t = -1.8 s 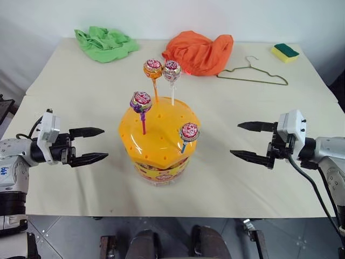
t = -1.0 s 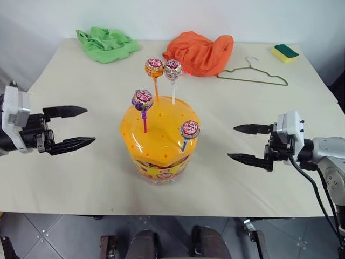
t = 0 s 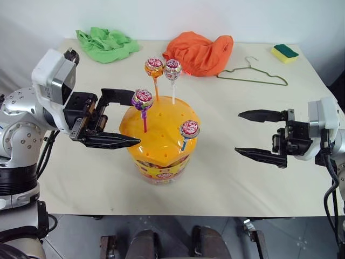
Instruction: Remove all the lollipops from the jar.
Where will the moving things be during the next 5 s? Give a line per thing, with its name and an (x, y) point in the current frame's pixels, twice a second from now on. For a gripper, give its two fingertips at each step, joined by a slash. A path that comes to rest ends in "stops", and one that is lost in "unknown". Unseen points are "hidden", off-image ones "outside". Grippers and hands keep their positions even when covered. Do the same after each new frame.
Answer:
purple lollipop: (142, 107) (138, 88) (135, 45) (113, 77) (92, 108) (74, 133) (76, 134) (75, 133) hidden (75, 133) (75, 133)
orange lollipop: (154, 74) (154, 74) (154, 74) (157, 74) (159, 73) (161, 73) (163, 73) (161, 73) (168, 58) (158, 19) (116, 75)
blue lollipop: (189, 133) (188, 131) (188, 130) (190, 130) (193, 130) (195, 129) (196, 129) (195, 129) (194, 114) (188, 128) (189, 128)
white lollipop: (172, 76) (172, 76) (172, 76) (175, 75) (178, 75) (180, 74) (181, 74) (180, 74) (183, 65) (183, 74) (185, 74)
left gripper: (147, 99)/(141, 141) (149, 88)/(147, 110) (151, 53)/(153, 57) (125, 80)/(126, 84) (99, 107)/(100, 110) (82, 119)/(82, 122) (127, 89)/(125, 109) (166, 68)/(164, 100) (171, 76)/(171, 81) (165, 40)/(165, 45) (117, 86)/(117, 89)
right gripper: (238, 115)/(234, 149) (243, 112)/(239, 147) (247, 108)/(243, 144) (247, 108)/(244, 143) (247, 108)/(245, 143) (247, 108)/(245, 143) (257, 107)/(252, 143) (269, 106)/(259, 143) (272, 110)/(260, 146) (273, 106)/(261, 143) (268, 104)/(259, 141)

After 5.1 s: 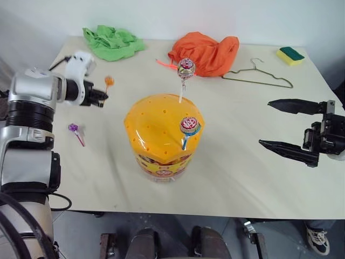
orange lollipop: (108, 86) (102, 105) (112, 109) (115, 110) (113, 110) stops
blue lollipop: (189, 128) (187, 129) (190, 129) (191, 129) (187, 129) (186, 129) (183, 129) (190, 121) (239, 98) (270, 130) (275, 140)
white lollipop: (185, 74) (182, 74) (186, 74) (187, 74) (183, 74) (182, 74) (178, 74) (177, 69) (176, 72) (173, 73) (173, 73)
left gripper: (108, 96)/(107, 98) (105, 114)/(105, 117) (94, 104)/(93, 107) (142, 68)/(144, 92) (134, 54)/(135, 87) (104, 89)/(100, 119) (89, 124)/(81, 157) (77, 123)/(70, 162) (83, 119)/(76, 156) (90, 116)/(83, 151) (86, 115)/(81, 151)
right gripper: (267, 104)/(259, 141) (263, 105)/(255, 141) (263, 104)/(256, 140) (263, 105)/(255, 141) (253, 106)/(242, 147) (203, 113)/(197, 159) (183, 125)/(178, 165) (178, 129)/(180, 134) (231, 108)/(232, 112) (270, 136)/(268, 139) (279, 143)/(267, 150)

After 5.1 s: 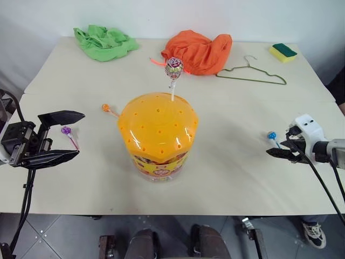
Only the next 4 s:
white lollipop: (173, 73) (173, 73) (171, 70) (168, 65) (194, 53) (287, 86) (305, 133) (309, 137) hidden
left gripper: (85, 115)/(80, 152) (88, 107)/(82, 144) (88, 106)/(82, 144) (86, 107)/(81, 145) (87, 105)/(81, 144) (88, 104)/(83, 141) (90, 111)/(86, 145) (89, 116)/(89, 145) (91, 119)/(95, 142)
right gripper: (280, 143)/(266, 151) (238, 91)/(228, 120) (201, 84)/(196, 106) (176, 78)/(174, 89) (188, 65)/(187, 68) (285, 93)/(284, 96) (300, 133)/(297, 137) (288, 121)/(275, 134) (265, 124)/(253, 144)

